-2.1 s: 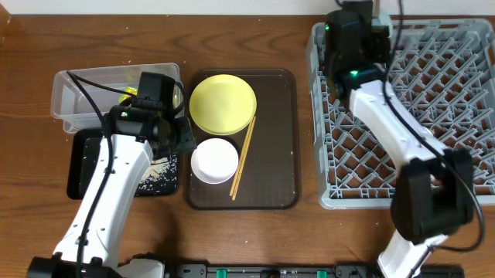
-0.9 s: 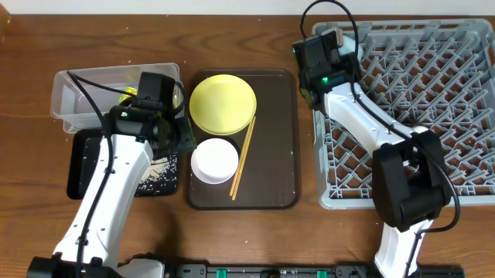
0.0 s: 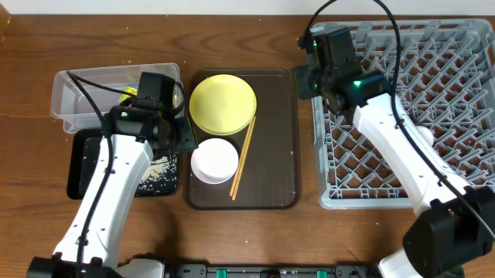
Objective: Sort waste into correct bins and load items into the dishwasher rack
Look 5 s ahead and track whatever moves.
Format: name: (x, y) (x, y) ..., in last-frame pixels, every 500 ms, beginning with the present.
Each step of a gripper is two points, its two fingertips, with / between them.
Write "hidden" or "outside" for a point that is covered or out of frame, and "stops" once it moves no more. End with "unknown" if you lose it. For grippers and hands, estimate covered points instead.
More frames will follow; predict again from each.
yellow plate: (223, 104) (223, 105) (225, 110) (234, 106) (292, 56) (385, 31) (404, 43) (399, 59) (401, 65) (400, 69) (400, 69)
pale pink bowl: (214, 161) (214, 164) (212, 176) (211, 185) stops
wooden chopstick: (244, 158) (246, 159) (251, 161) stops
wooden chopstick: (242, 155) (243, 156) (249, 158) stops
robot's right gripper: (292, 77)/(315, 70) (254, 95)/(272, 90) (252, 106)/(259, 105) (264, 100)/(264, 100) (321, 41)/(321, 41) (450, 16)/(450, 16) (452, 28)/(452, 28) (419, 35)/(419, 35) (366, 67)/(388, 61) (312, 87)/(333, 85) (259, 138)/(279, 136)

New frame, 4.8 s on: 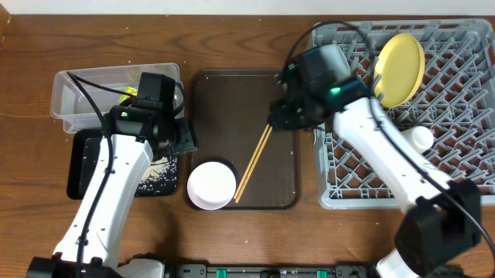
wooden chopstick: (254, 163) (254, 163) (269, 166) (284, 157) (308, 132) (338, 137) hidden hidden hidden hidden hidden
wooden chopstick: (252, 159) (252, 159) (250, 158) (250, 158) (250, 158) (250, 158) (250, 158) (250, 158) (264, 160) (278, 162) (311, 138)
robot's right gripper: (270, 121)/(289, 118) (253, 159)/(273, 159) (267, 160)/(275, 160) (284, 149)/(284, 149) (320, 112)/(320, 112) (337, 125)/(340, 125) (319, 110)/(335, 110) (255, 125)/(274, 122) (248, 154)/(265, 153) (278, 150)/(279, 150) (293, 117)/(293, 117)

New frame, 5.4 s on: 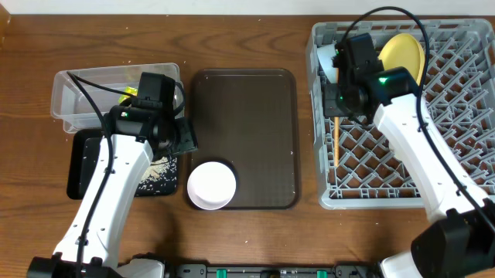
pale pink bowl: (211, 185) (211, 185) (211, 185) (211, 185) (236, 169) (297, 129) (346, 97) hidden (376, 112) (364, 114) hidden
wooden chopstick: (336, 118) (328, 141) (334, 146) (334, 146) (334, 146) (334, 146) (334, 146) (334, 146) (334, 146) (334, 146) (329, 141)
robot's left gripper: (169, 148)/(192, 141) (169, 148)/(192, 141) (143, 155)/(165, 145) (123, 162)/(145, 148) stops
robot's right gripper: (337, 104)/(337, 104) (333, 111)/(343, 111) (306, 103)/(315, 102) (237, 143)/(249, 137) (230, 172)/(234, 169) (280, 113)/(280, 113) (390, 88)/(390, 88) (397, 97)/(397, 97) (381, 100)/(381, 100) (369, 111)/(369, 111) (331, 149)/(335, 146)

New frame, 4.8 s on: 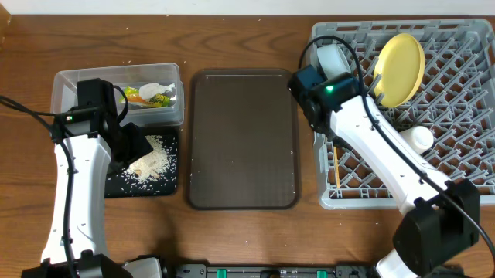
pale pink bowl: hidden hidden (328, 124) hidden hidden hidden hidden hidden hidden hidden (337, 128)
wooden chopstick: (335, 147) (323, 134) (323, 134) (323, 134) (323, 134) (323, 134) (323, 134) (326, 136) (334, 141) stops
wooden chopstick: (334, 146) (322, 134) (322, 134) (322, 134) (322, 134) (322, 134) (322, 134) (325, 136) (333, 140) stops
robot's left gripper: (122, 164)/(143, 150) (122, 164)/(143, 150) (122, 164)/(143, 150) (122, 164)/(143, 150) (122, 164)/(143, 150) (122, 165)/(143, 151) (122, 165)/(143, 151) (122, 165)/(143, 151) (122, 165)/(143, 151) (122, 165)/(143, 151) (129, 156)/(154, 141)
robot's right gripper: (364, 125)/(364, 125) (314, 153)/(320, 150) (303, 118)/(307, 116) (294, 150)/(294, 150) (313, 161)/(313, 161) (300, 150)/(300, 150) (300, 158)/(300, 158) (313, 170)/(313, 170) (324, 172)/(324, 172) (324, 169)/(324, 169) (337, 110)/(359, 111)

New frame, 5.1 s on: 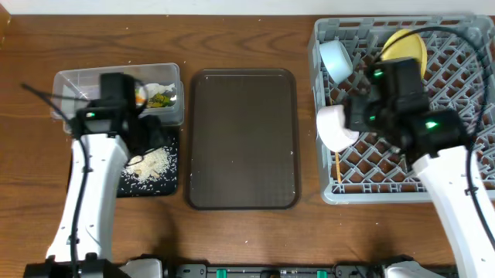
robot's left gripper: (137, 149)/(165, 137) (151, 169)/(183, 162) (142, 179)/(179, 171) (137, 181)/(175, 173) stops
robot's right gripper: (348, 107)/(373, 109) (374, 139)/(400, 143) (372, 149)/(416, 154) (379, 168)/(424, 175) (376, 178)/(421, 186) (376, 180)/(421, 187) (382, 183)/(428, 192) (393, 161)/(439, 171) (386, 153)/(429, 163) stops

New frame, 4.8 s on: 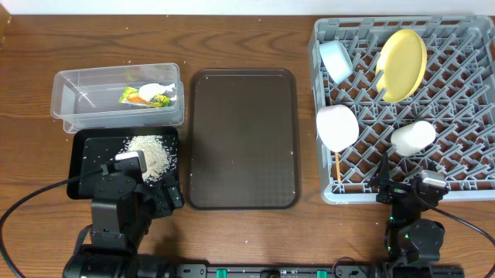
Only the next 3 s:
robot's left gripper: (137, 181)/(176, 173) (137, 181)/(175, 173) (139, 161)/(174, 154) (135, 156)/(172, 151) (141, 161)/(177, 157) stops

